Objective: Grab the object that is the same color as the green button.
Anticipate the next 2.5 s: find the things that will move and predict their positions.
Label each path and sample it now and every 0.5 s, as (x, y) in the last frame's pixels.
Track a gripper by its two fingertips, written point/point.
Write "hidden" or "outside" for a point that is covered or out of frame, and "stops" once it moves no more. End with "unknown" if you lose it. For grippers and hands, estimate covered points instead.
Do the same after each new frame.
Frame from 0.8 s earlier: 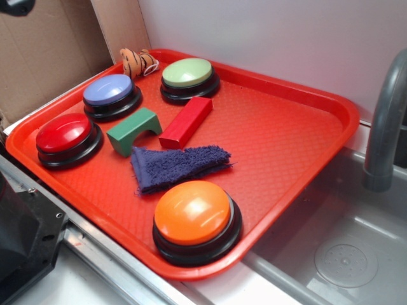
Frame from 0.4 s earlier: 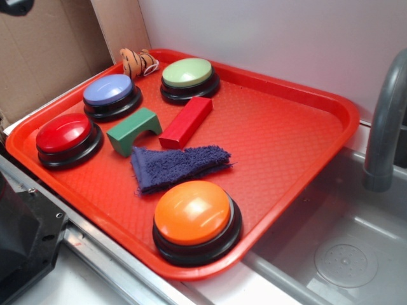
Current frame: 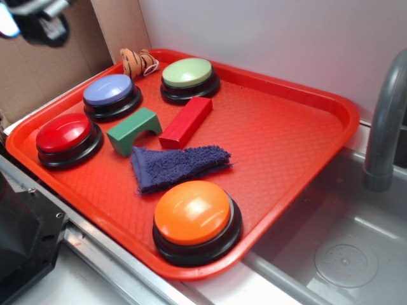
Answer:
green arch block: (134, 131) (134, 131) (134, 131) (134, 131) (139, 91) (144, 52)
robot's right gripper: (23, 41)/(62, 46) (87, 84)/(122, 96) (123, 114)/(154, 131) (129, 130)/(158, 147) (129, 112)/(155, 123) (138, 46)/(168, 48)

